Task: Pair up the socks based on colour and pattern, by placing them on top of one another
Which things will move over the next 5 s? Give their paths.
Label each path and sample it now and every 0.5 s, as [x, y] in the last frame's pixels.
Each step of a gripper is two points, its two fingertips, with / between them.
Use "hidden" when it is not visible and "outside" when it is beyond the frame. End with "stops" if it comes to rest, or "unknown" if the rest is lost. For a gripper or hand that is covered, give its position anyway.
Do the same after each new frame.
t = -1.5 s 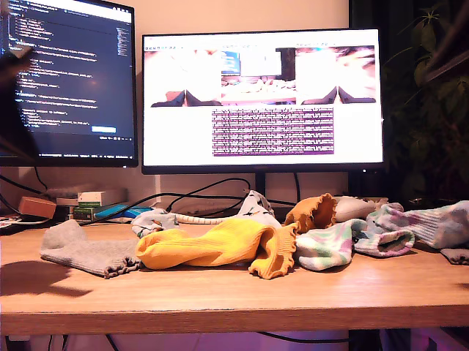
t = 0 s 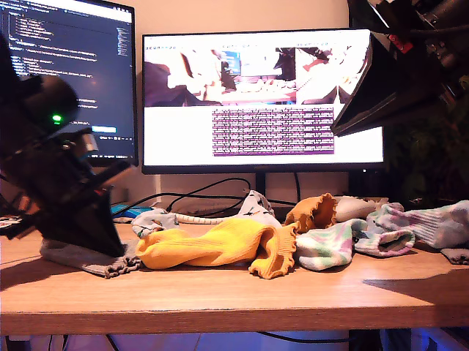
grey ruffled sock: [88, 252] [86, 254] [56, 264] [26, 255] [27, 264] [29, 263] [32, 262] [49, 264] [78, 268] [90, 269] [92, 273]
left gripper: [117, 257]/[123, 254] [113, 260]/[119, 257] [57, 274]/[62, 273] [4, 272]/[5, 271] [20, 265]/[25, 264] [19, 234]/[25, 234] [31, 243]/[38, 242] [59, 249]/[66, 247] [96, 251]/[104, 248] [108, 252]/[116, 249] [110, 247]/[118, 244]
right gripper: [331, 129]/[336, 135] [331, 129]/[336, 135] [329, 126]/[333, 132] [323, 121]/[328, 129] [323, 121]/[328, 129] [338, 126]/[343, 133] [413, 150]/[418, 154] [462, 189]/[465, 191] [468, 234]/[468, 235] [468, 246]/[468, 248] [468, 245]/[468, 247]

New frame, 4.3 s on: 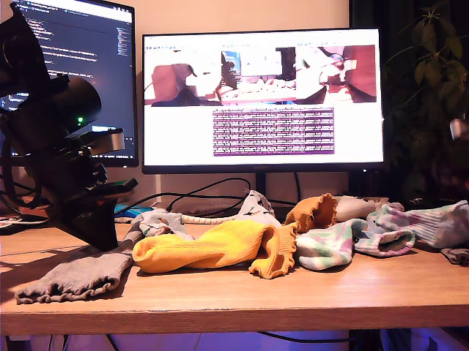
grey ruffled sock: [89, 268] [91, 271] [94, 276] [96, 277] [96, 276] [93, 273] [91, 271] [90, 268] stops
grey ruffled sock: [457, 256] [459, 252] [456, 253] [455, 245] [455, 222] [452, 184] [438, 157] [409, 147] [380, 137] [358, 99] [325, 73]
tie-dye sock: [427, 223] [427, 223] [427, 220] [426, 215] [424, 215] [421, 225] [420, 231] [422, 232] stops
left gripper: [107, 252]/[115, 249] [108, 252]/[116, 249] [113, 238]/[120, 235] [111, 245]/[117, 242] [107, 257]/[114, 254] [108, 254]/[114, 251] [108, 251]/[114, 248] [108, 249]/[114, 246] [107, 247]/[113, 245] [121, 159]/[125, 156] [219, 62]/[223, 54]
right gripper: [468, 245]/[468, 247] [468, 249]/[468, 250] [468, 241]/[468, 242] [468, 223]/[468, 224] [468, 177]/[468, 179] [468, 99]/[468, 101] [456, 51]/[456, 53] [422, 45]/[425, 47] [389, 40]/[393, 42] [355, 0]/[361, 0] outside

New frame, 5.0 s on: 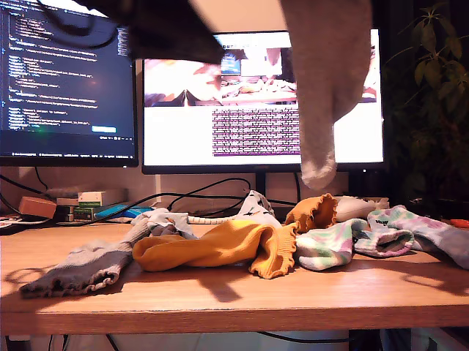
grey ruffled sock: [325, 73] [308, 59] [312, 61] [324, 66] [295, 81] [222, 107] [144, 134] [121, 154] [103, 177] [86, 185] [82, 222]
left gripper: [219, 62]/[223, 54] [254, 22]/[267, 4] [274, 6]/[286, 1] [291, 0]/[298, 0] [281, 17]/[284, 12] [217, 57]/[220, 53] [151, 76]/[154, 72] [122, 105]/[126, 101] [107, 118]/[111, 115] [100, 106]/[103, 102] [106, 143]/[111, 140]
right gripper: outside outside outside outside outside outside [344, 15]/[347, 20] [338, 21]/[342, 25] [332, 31]/[338, 36] [327, 42]/[334, 47] [325, 46]/[332, 51]

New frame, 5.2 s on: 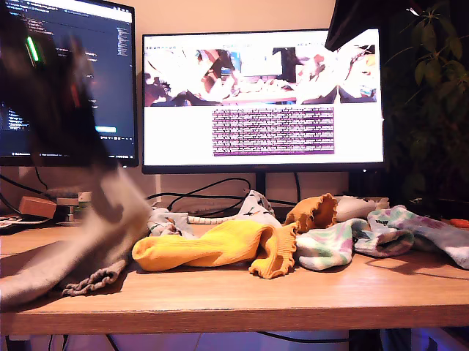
left gripper: [113, 171]/[117, 168] [114, 208]/[119, 205] [106, 219]/[111, 216] [86, 233]/[89, 219] [84, 202]/[85, 190] [83, 185]/[85, 174] [94, 127]/[99, 122] [96, 105]/[101, 101] [108, 113]/[113, 109] [139, 107]/[143, 103] [172, 97]/[177, 91]
right gripper: [325, 45]/[331, 50] [322, 45]/[329, 50] [318, 41]/[325, 46] [316, 39]/[322, 44] [316, 39]/[322, 44] [314, 37]/[320, 42] [308, 48]/[313, 52] [325, 85]/[342, 85] [368, 138]/[399, 136] [416, 198]/[452, 197] [427, 246]/[456, 238]

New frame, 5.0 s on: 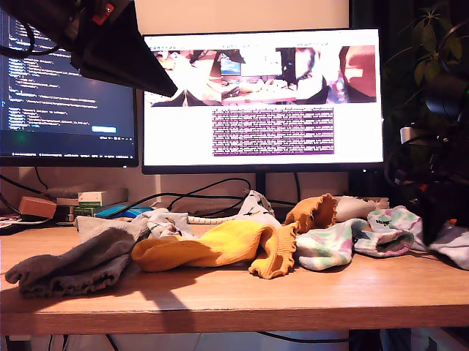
tie-dye sock: [424, 235] [428, 234] [437, 237] stops
tie-dye sock: [349, 243] [349, 243] [349, 243] [349, 243] [349, 243] [349, 243] [349, 243] [349, 242] [352, 219] [363, 173] [379, 140]
right gripper: [427, 246]/[456, 238] [457, 252]/[463, 250] [468, 249]/[468, 249] [438, 188]/[468, 189] [397, 181]/[422, 193] [390, 209]/[403, 219] [386, 233]/[395, 245] [379, 242]/[390, 254] [378, 197]/[384, 199] [379, 105]/[385, 108] [391, 52]/[397, 54]

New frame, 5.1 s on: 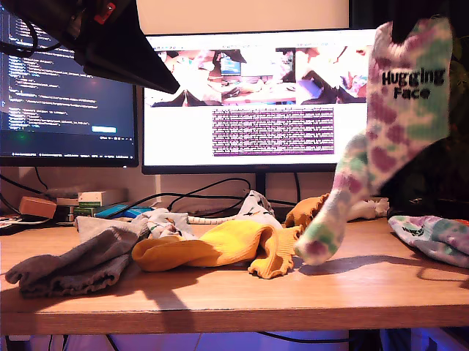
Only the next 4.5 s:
tie-dye sock: [383, 133] [388, 138] [393, 142] [391, 166] [384, 201] [382, 221] [372, 254] stops
left gripper: [174, 94]/[180, 88] [175, 93]/[180, 88] [175, 93]/[180, 88] [184, 104]/[189, 98] [198, 120]/[203, 114] [199, 119]/[204, 113] [201, 117]/[205, 111] stops
right gripper: [394, 42]/[399, 44] [393, 60]/[399, 61] [392, 78]/[398, 79] [381, 117]/[387, 118] [365, 164]/[371, 165] [372, 169]/[387, 169] [393, 170]/[429, 170] [399, 186]/[437, 188] [398, 172]/[434, 177] [403, 150]/[440, 157]

